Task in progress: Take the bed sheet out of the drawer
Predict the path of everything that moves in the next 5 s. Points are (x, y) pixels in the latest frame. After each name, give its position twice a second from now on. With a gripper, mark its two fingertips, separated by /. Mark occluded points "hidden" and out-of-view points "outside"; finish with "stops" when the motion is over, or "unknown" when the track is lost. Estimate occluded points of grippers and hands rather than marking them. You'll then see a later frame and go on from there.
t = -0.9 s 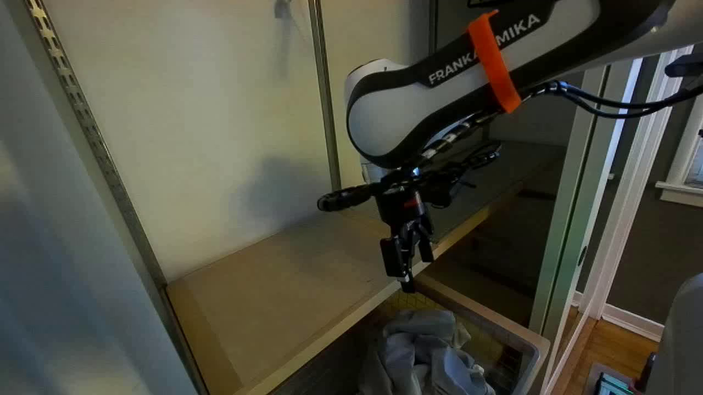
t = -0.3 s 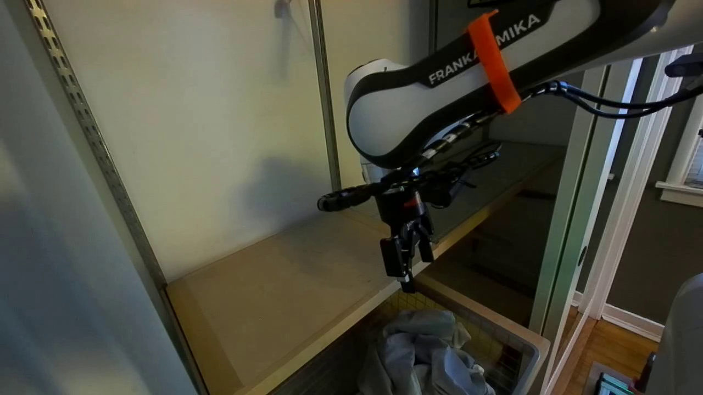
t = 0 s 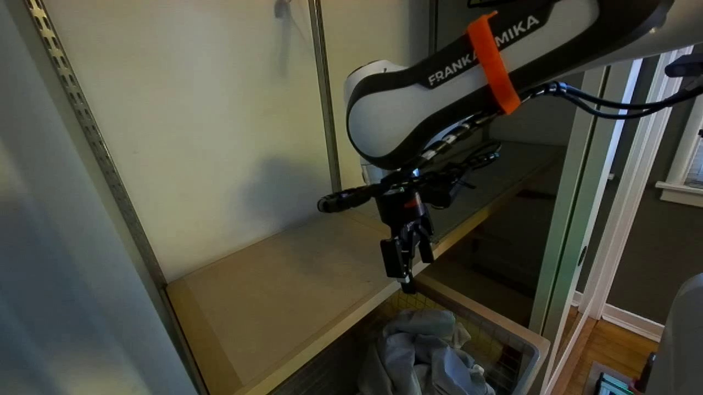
gripper: (429, 262)/(412, 291) (439, 294)/(427, 327) (449, 315)/(439, 351) (448, 297)/(437, 328) (440, 299)/(423, 326) (450, 312)/(440, 343) (455, 307)/(452, 329) (455, 315)/(454, 319) (444, 303)/(441, 325) (439, 320)/(437, 329) (447, 344)/(446, 345)

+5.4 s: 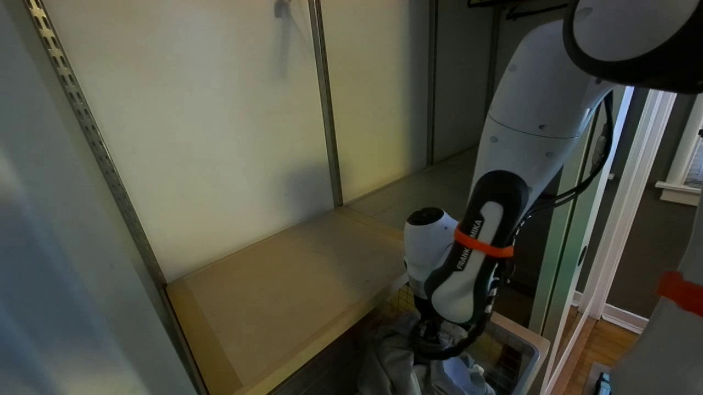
grey bed sheet: (421, 357) (419, 357) (414, 340) (422, 313) (423, 301) (405, 256) (345, 208) (297, 178) (298, 216) (303, 239) (304, 241)
gripper: (435, 341)/(434, 341) (410, 341)/(410, 341) (410, 289)/(410, 290) (422, 202)/(421, 202) (417, 201)/(417, 201) (362, 141)/(362, 141) (316, 70)/(316, 70) (294, 72)/(294, 72) (289, 146)/(288, 146) (325, 205)/(325, 205) (344, 224)/(339, 230)

